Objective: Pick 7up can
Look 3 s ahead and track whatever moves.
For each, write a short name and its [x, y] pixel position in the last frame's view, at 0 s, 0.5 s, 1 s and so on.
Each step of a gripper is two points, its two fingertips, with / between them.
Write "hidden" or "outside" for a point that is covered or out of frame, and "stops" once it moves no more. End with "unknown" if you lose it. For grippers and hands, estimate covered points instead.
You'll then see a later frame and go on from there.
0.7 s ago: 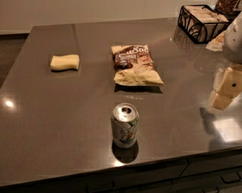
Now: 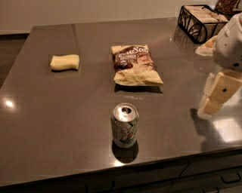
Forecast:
7up can: [125, 126] [125, 126] [125, 126] [125, 126] [124, 126] [122, 125] [118, 118]
robot gripper: [196, 51]/[202, 116] [172, 69]/[180, 138] [144, 83]/[155, 158] [127, 87]/[135, 162] [116, 96]/[120, 152] [110, 103]/[111, 138] [104, 98]/[106, 127]

